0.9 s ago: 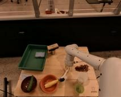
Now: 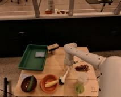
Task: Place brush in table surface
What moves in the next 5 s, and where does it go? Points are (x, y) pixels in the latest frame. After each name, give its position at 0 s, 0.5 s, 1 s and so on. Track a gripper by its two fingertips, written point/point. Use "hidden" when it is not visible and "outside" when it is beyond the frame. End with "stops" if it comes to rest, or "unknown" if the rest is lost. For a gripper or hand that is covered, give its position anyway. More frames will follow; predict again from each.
robot's right gripper: (73, 74)/(61, 69) (73, 73)/(61, 69) (73, 73)/(61, 69) (73, 71)/(61, 68) (73, 71)/(61, 67) (73, 70)/(61, 66) stops

